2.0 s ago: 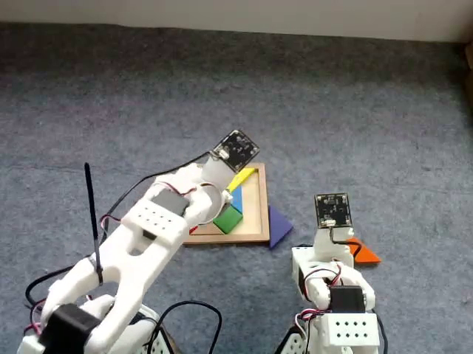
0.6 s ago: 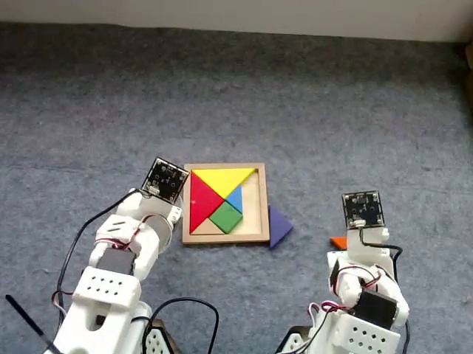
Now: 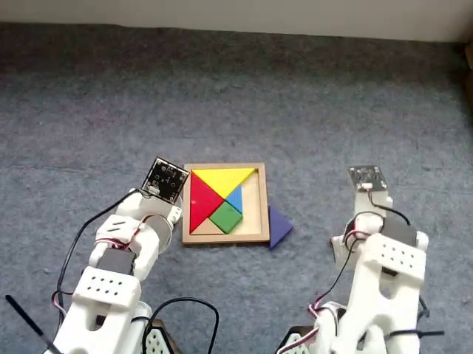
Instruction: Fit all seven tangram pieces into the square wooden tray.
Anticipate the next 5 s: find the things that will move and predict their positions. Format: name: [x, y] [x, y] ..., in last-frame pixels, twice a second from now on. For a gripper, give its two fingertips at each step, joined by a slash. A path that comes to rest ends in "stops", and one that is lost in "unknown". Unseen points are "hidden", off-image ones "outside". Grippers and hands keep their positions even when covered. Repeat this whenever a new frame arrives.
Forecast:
orange parallelogram piece: [356, 249] [356, 249] [357, 246] [327, 237] [298, 228] [268, 218] stops
right gripper: [344, 250]/[372, 250] [344, 250]/[372, 244] [349, 249]/[367, 244] [319, 239]/[337, 234] [290, 230]/[308, 224] [260, 221]/[279, 215] [289, 208]/[305, 206] [253, 230]/[270, 223] [258, 223]/[282, 216] [260, 223]/[281, 216] [262, 222]/[281, 215]

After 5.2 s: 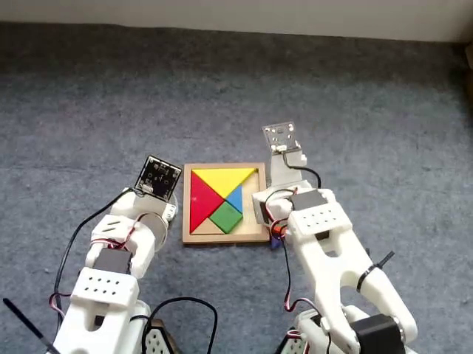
orange parallelogram piece: [271, 218] [266, 214] [261, 211] [256, 207] hidden hidden hidden hidden [252, 197] stops
purple triangle piece: [278, 226] [278, 230] [278, 233] stops
right gripper: [262, 221]/[281, 215] [258, 218]/[276, 212] [254, 214]/[271, 208] [249, 211]/[266, 204] [244, 209]/[261, 202] [238, 207]/[256, 199] [240, 206]/[256, 198] [246, 205]/[261, 199] [249, 204]/[262, 199] [248, 200]/[259, 195] [246, 197]/[257, 192]

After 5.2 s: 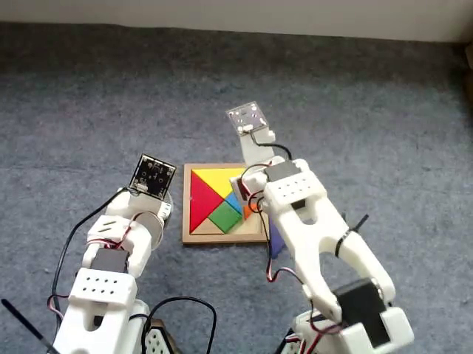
purple triangle piece: [278, 236] [278, 236] hidden hidden hidden [281, 231] [282, 231] [284, 231] [286, 231] stops
right gripper: [245, 195]/[256, 191] [264, 222]/[274, 218] [268, 236]/[280, 232] [267, 239]/[284, 233] [269, 238]/[290, 231] [271, 238]/[296, 230] [273, 237]/[298, 229] [274, 236]/[298, 228] [275, 236]/[297, 228] [276, 235]/[296, 227] [278, 232]/[296, 224]

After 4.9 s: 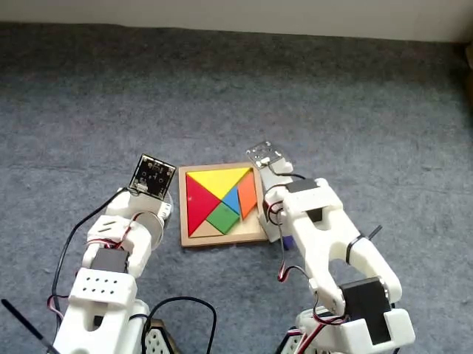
purple triangle piece: [287, 230] [293, 222] [267, 227] [254, 226] [248, 223] [244, 222] [241, 220] [238, 220] [240, 222] [246, 222] [246, 222]
right gripper: [277, 234]/[295, 226] [282, 225]/[299, 218] [258, 224]/[276, 221] [247, 221]/[265, 223] [242, 218]/[261, 223] [243, 219]/[263, 222] [244, 220]/[265, 222] [244, 221]/[266, 222] [239, 215]/[261, 214] [238, 200]/[257, 199] [251, 191]/[264, 191]

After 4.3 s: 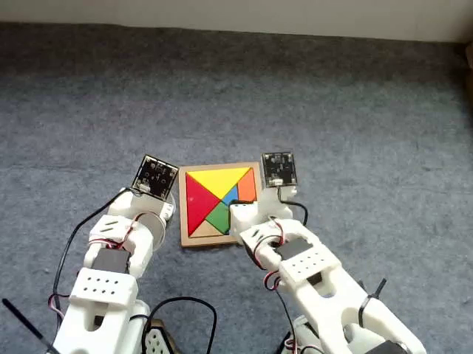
left gripper: [148, 208]/[154, 211] [146, 204]/[152, 207] [144, 201]/[150, 202] [142, 195]/[148, 197] [141, 184]/[146, 185] [139, 179]/[144, 179] [138, 198]/[143, 199] [135, 246]/[140, 248] [122, 249]/[127, 251] stops
right gripper: [233, 204]/[254, 203] [245, 194]/[261, 194] [258, 185]/[268, 185] [271, 176]/[276, 176] [282, 166]/[288, 166] [292, 169]/[297, 168] [295, 221]/[299, 220] [302, 253]/[307, 253] stops

